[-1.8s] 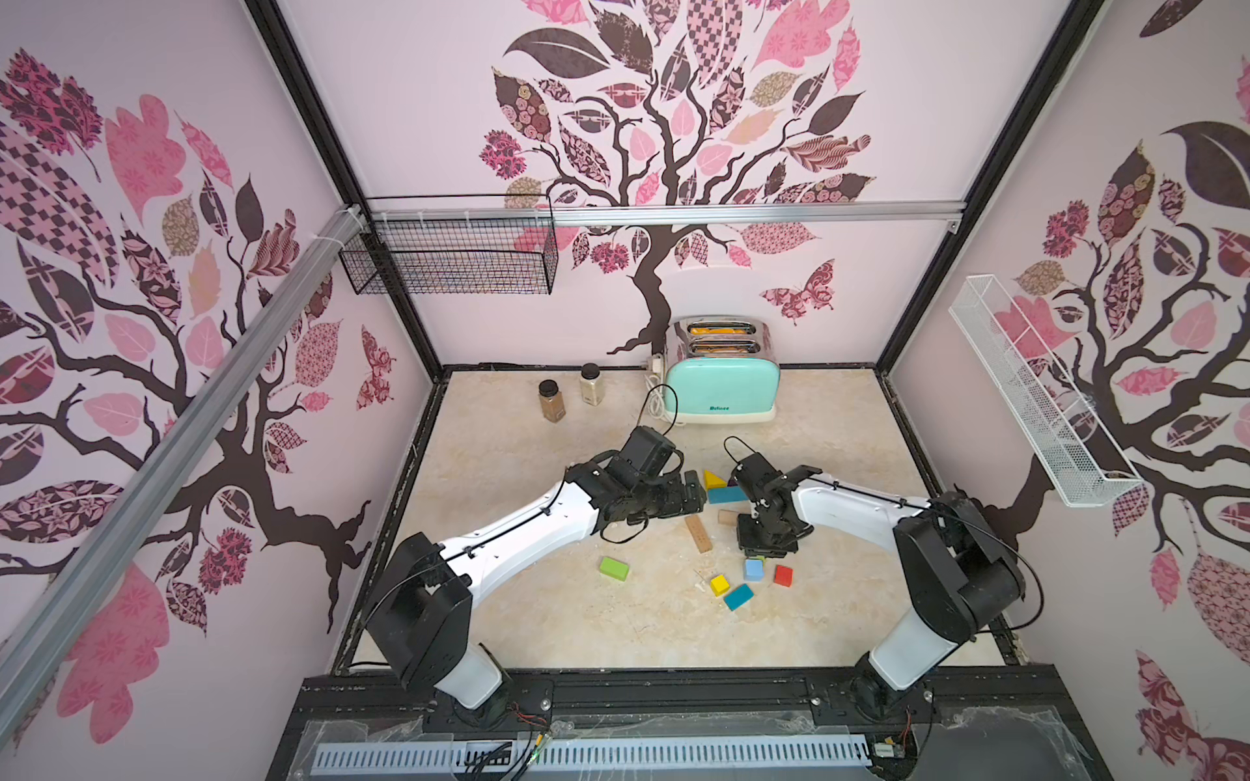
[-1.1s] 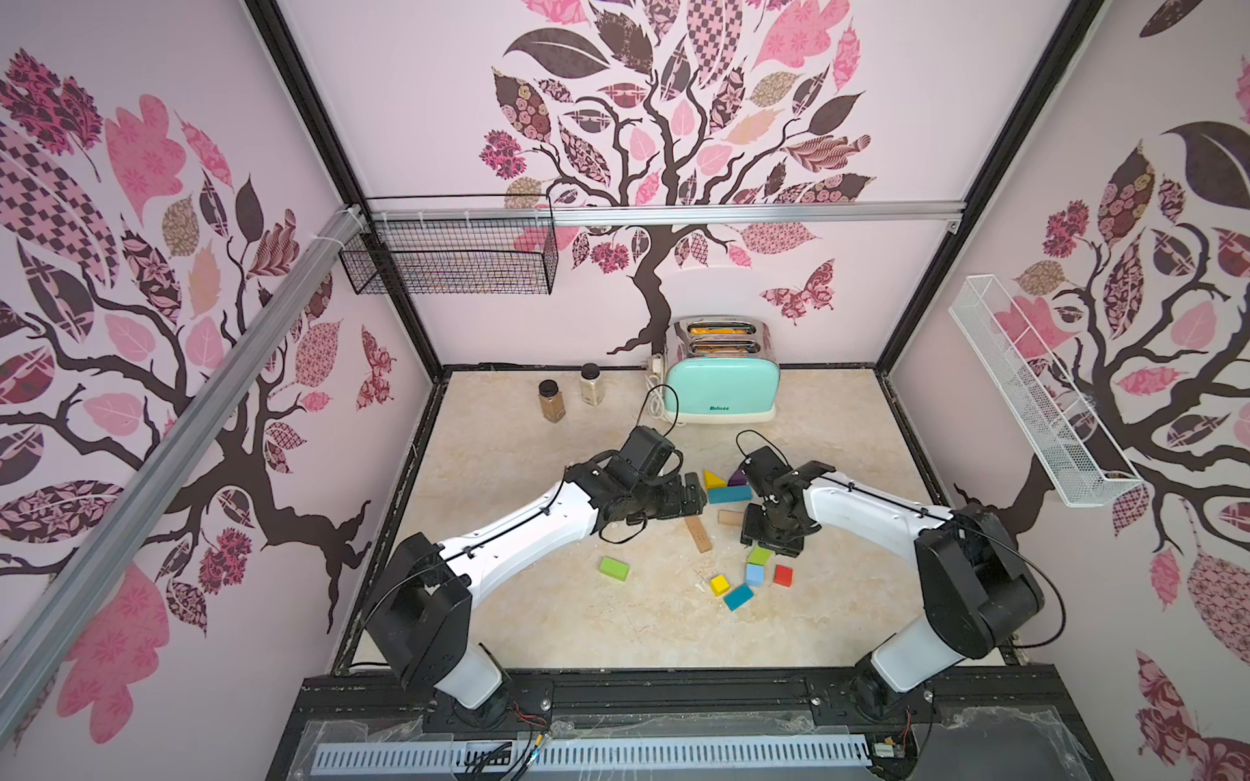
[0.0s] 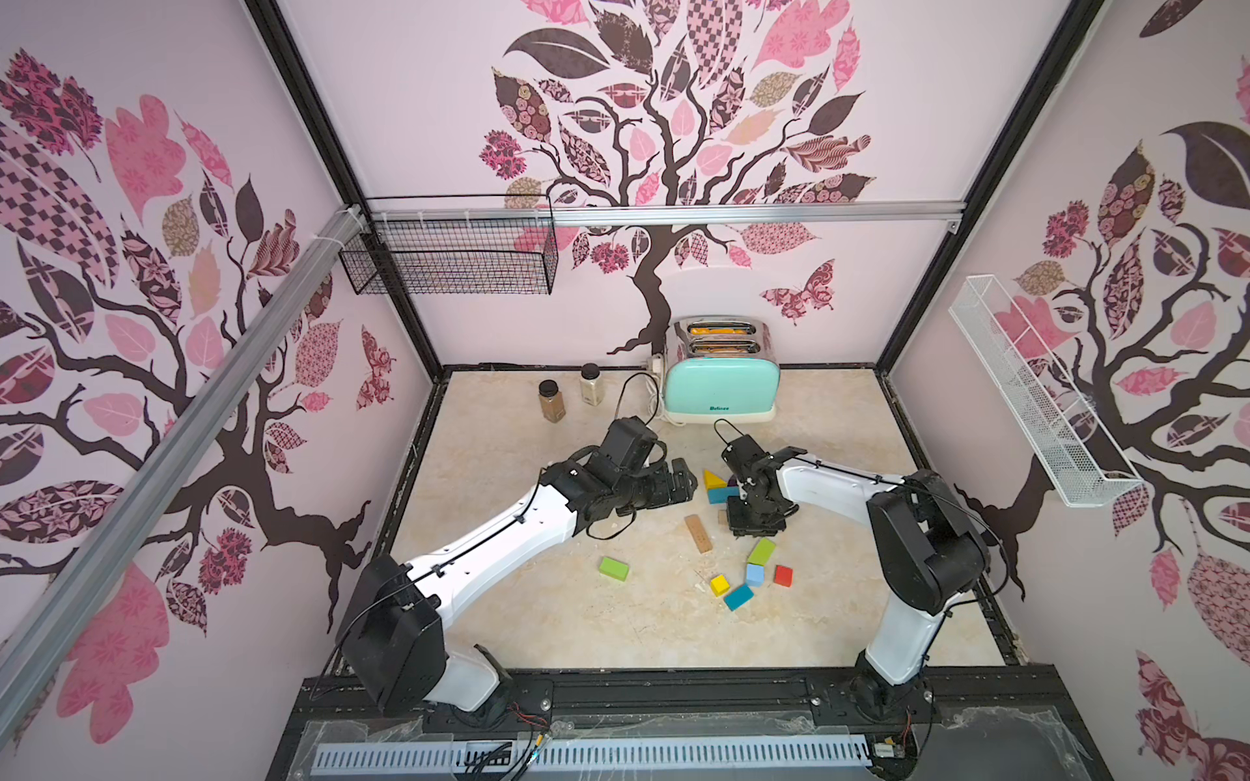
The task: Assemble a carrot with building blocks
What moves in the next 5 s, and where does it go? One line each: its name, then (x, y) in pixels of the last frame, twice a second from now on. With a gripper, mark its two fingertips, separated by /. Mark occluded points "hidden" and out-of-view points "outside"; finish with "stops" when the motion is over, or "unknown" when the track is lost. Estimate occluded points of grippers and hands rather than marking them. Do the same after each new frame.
plain wooden plank block: (697, 533) (697, 533) (697, 533) (697, 533) (697, 533) (697, 533) (698, 533) (700, 533) (704, 531) (722, 531) (730, 530)
robot's left gripper: (651, 494)/(696, 483) (650, 495)/(695, 484) (650, 495)/(695, 484) (651, 495)/(696, 484) (652, 495)/(697, 484) (651, 497)/(696, 486) (646, 492)/(692, 481) (628, 488)/(674, 476) (624, 494)/(669, 481) (629, 493)/(675, 483) (638, 487)/(683, 481)
robot's right gripper: (736, 532)/(753, 533) (732, 524)/(749, 524) (727, 522)/(745, 523) (728, 521)/(746, 522) (730, 519)/(748, 519) (728, 519)/(747, 519) (707, 521)/(736, 520) (686, 537)/(714, 531) (694, 535)/(707, 533) (712, 521)/(723, 523) (723, 523)/(733, 530)

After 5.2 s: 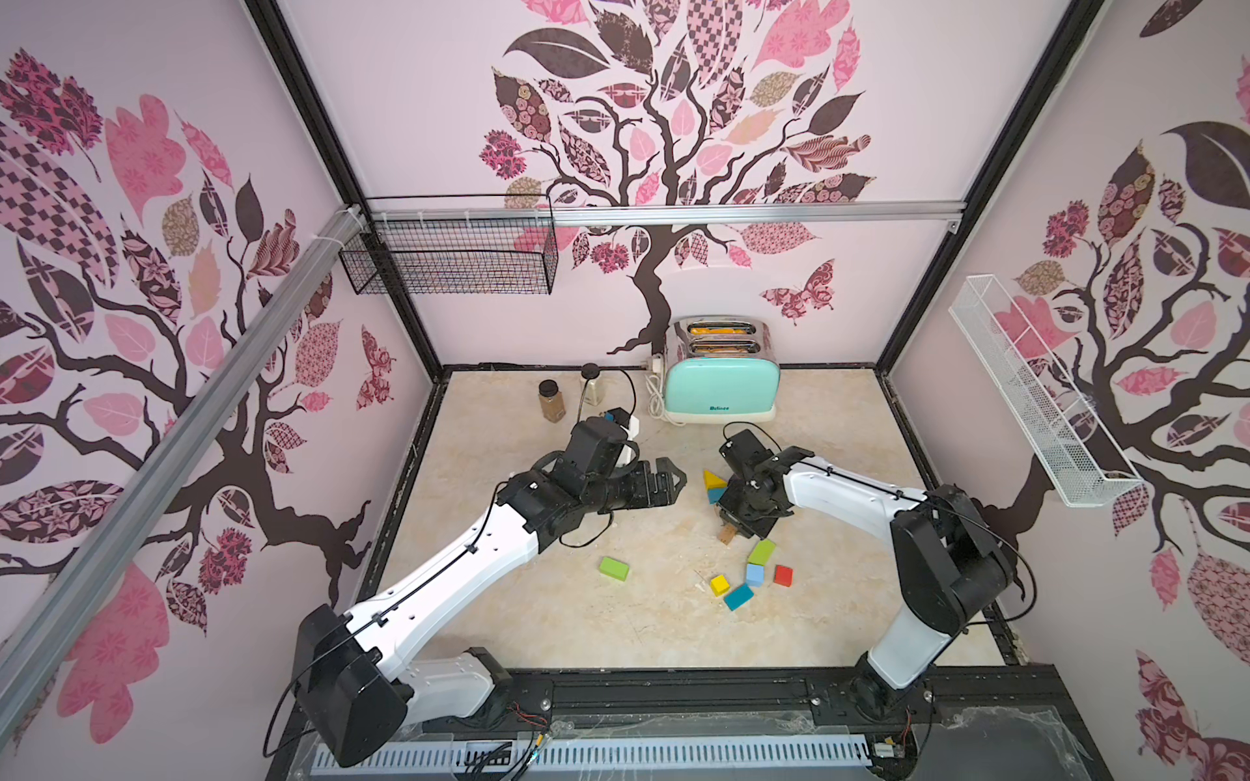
robot's right gripper: (728, 522)/(737, 530) (734, 527)/(745, 538) (725, 510)/(746, 524) (712, 530)/(752, 530) (716, 538)/(753, 525) (712, 545)/(746, 529) (717, 553)/(750, 537) (713, 553)/(749, 540) (717, 557)/(738, 551) (712, 558)/(733, 553) (701, 534)/(721, 532)

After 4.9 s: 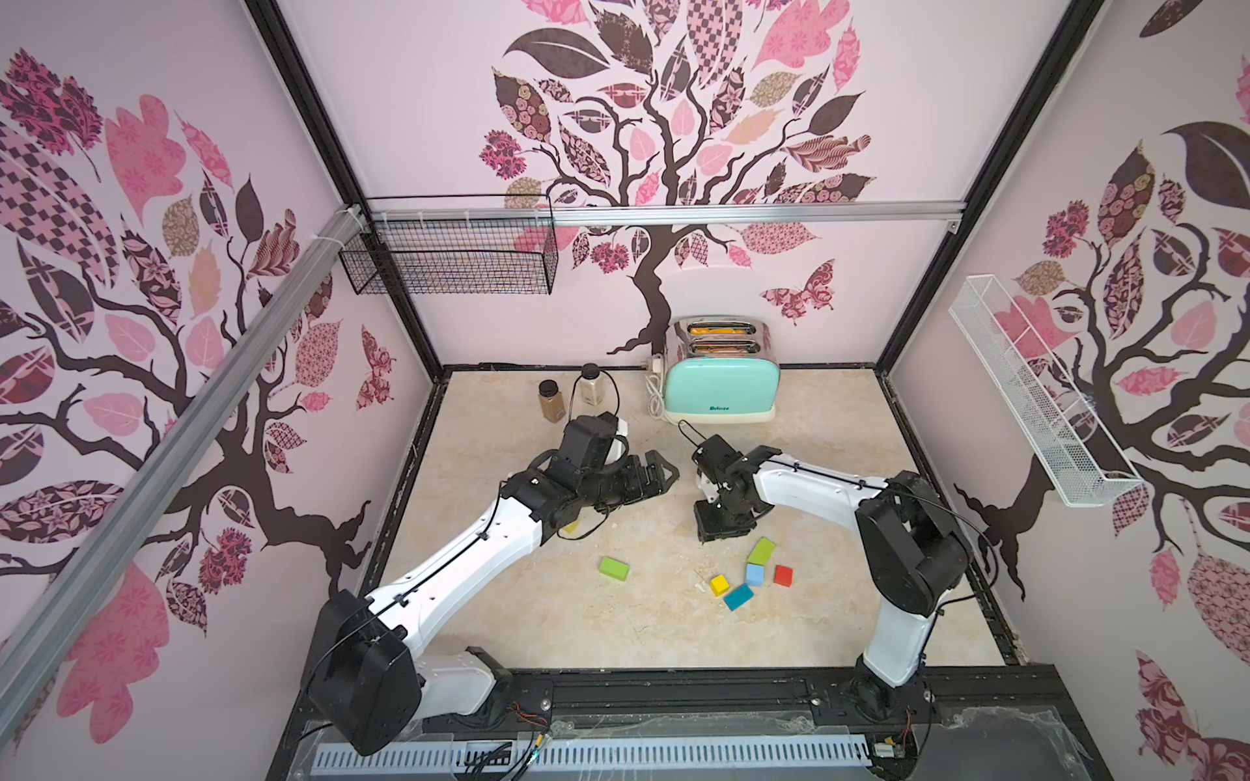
robot's right gripper: (701, 538)/(721, 535) (705, 529)/(726, 529) (712, 522)/(734, 522) (690, 540)/(710, 536) (698, 530)/(718, 526) (695, 522)/(721, 517) (739, 545)/(777, 542) (745, 555)/(783, 548) (746, 559)/(779, 552) (744, 553)/(760, 552) (748, 543)/(762, 545)

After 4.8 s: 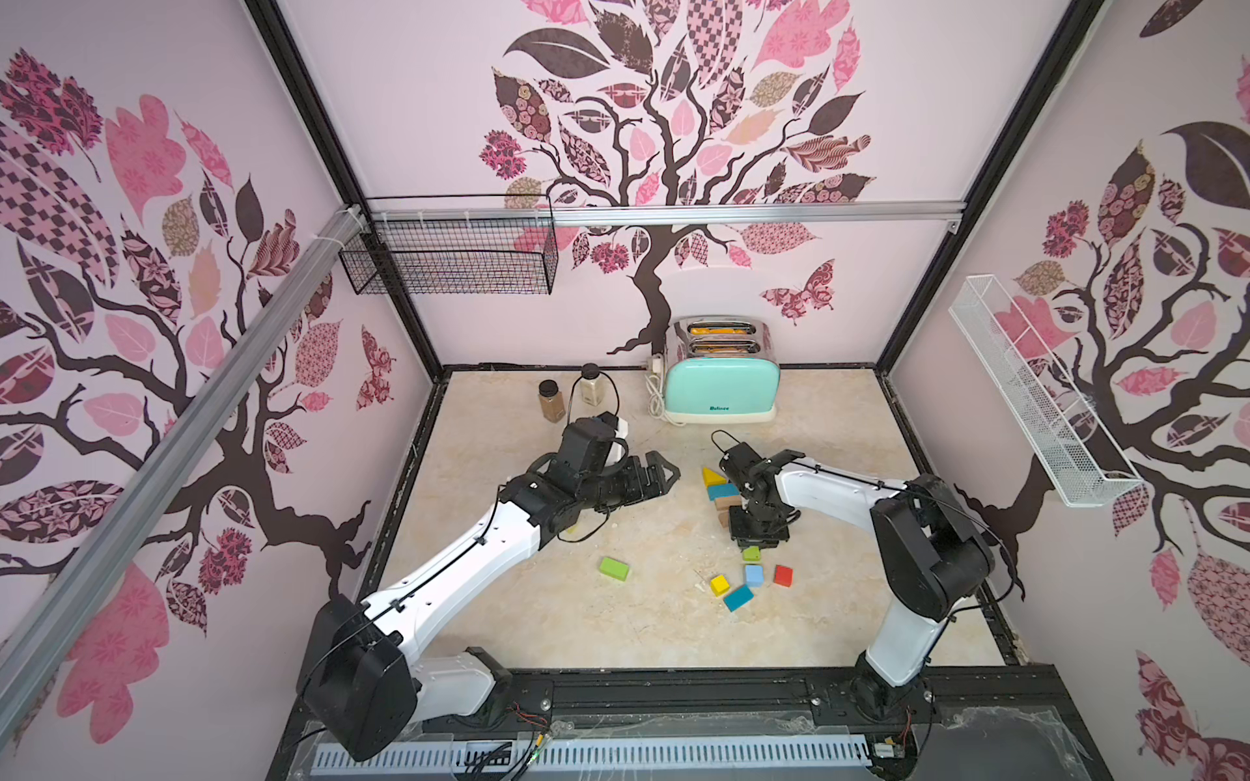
light blue cube: (754, 574) (754, 574) (754, 574) (754, 574) (754, 574) (754, 574) (754, 574) (754, 576) (754, 571) (710, 552) (678, 538)
robot's left gripper: (639, 488)/(679, 474) (639, 487)/(679, 475) (639, 487)/(679, 474) (639, 487)/(679, 475) (640, 488)/(681, 476) (640, 488)/(681, 476) (640, 488)/(681, 475) (643, 487)/(683, 475) (643, 487)/(684, 475) (621, 471)/(662, 458) (610, 473)/(652, 459)
robot's right gripper: (743, 546)/(757, 546) (749, 537)/(762, 542) (742, 529)/(765, 537) (751, 548)/(762, 551) (758, 541)/(767, 543) (754, 550)/(762, 552) (741, 543)/(765, 547) (738, 566)/(768, 569) (745, 572)/(758, 572) (691, 527)/(704, 525) (661, 538)/(688, 530)

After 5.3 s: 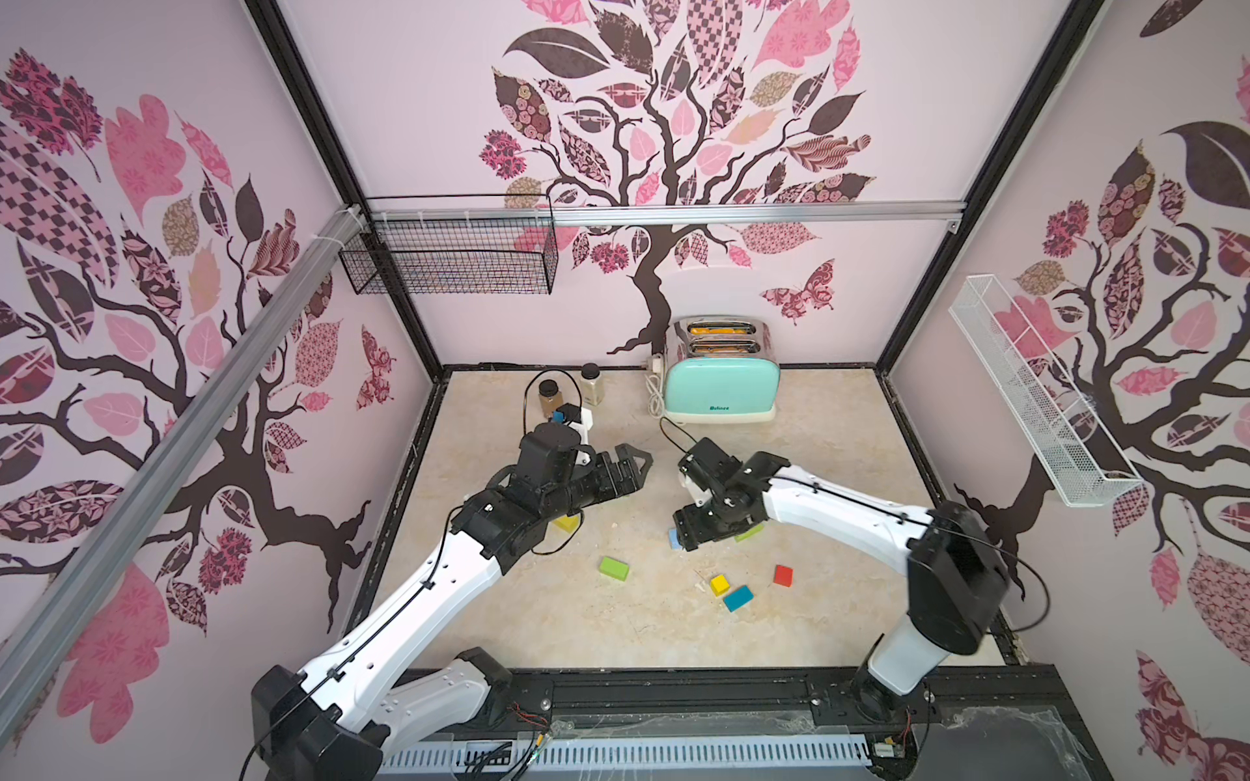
short teal block: (738, 596) (738, 596) hidden hidden hidden hidden hidden (744, 543) stops
robot's left gripper: (610, 473)/(652, 460) (627, 490)/(668, 478) (632, 490)/(673, 478) (631, 492)/(672, 481) (632, 492)/(672, 481) (632, 489)/(673, 478) (635, 486)/(676, 475) (654, 511)/(697, 513) (692, 574)/(728, 600) (702, 572)/(733, 602) (710, 579)/(723, 593)
robot's right gripper: (679, 541)/(713, 531) (727, 599)/(764, 590) (723, 610)/(758, 597) (726, 602)/(748, 594) (740, 558)/(765, 554) (734, 546)/(757, 542) (733, 544)/(755, 539) (728, 527)/(763, 522) (776, 494)/(813, 503) (776, 503)/(811, 513) (779, 504)/(807, 512)

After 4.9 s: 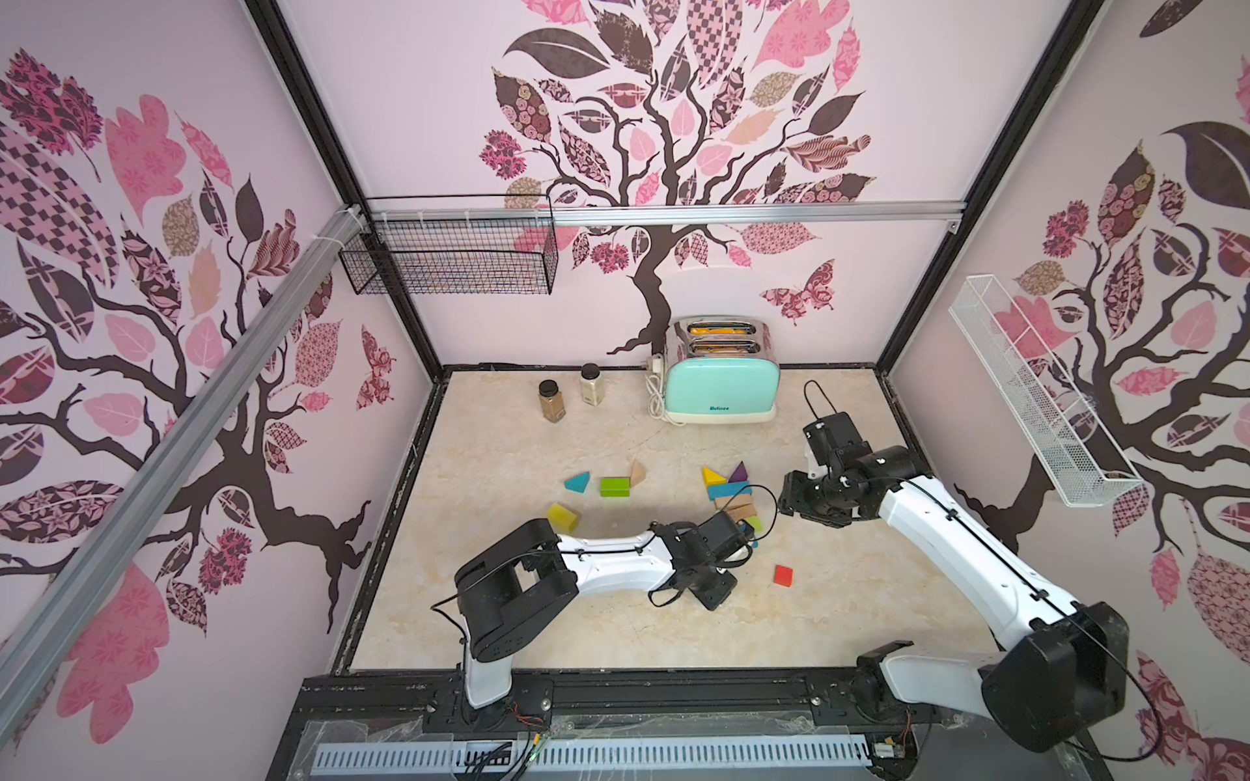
red cube: (783, 574) (783, 574) (783, 575) (781, 574) (768, 565) (755, 555) stops
robot's left gripper: (711, 577)/(726, 593) (705, 568)/(715, 578) (627, 497)/(640, 499) (609, 511)/(625, 513) (604, 507)/(636, 510) (612, 503)/(644, 503) (612, 503)/(647, 503) (612, 500)/(647, 498) (617, 493)/(654, 487) stops
robot's right gripper: (779, 504)/(808, 512) (779, 504)/(807, 512) (772, 559)/(803, 566) (766, 573)/(790, 579) (758, 561)/(772, 563) (744, 555)/(757, 555) (740, 554)/(757, 553) (738, 540)/(766, 540) (762, 516)/(774, 518) stops

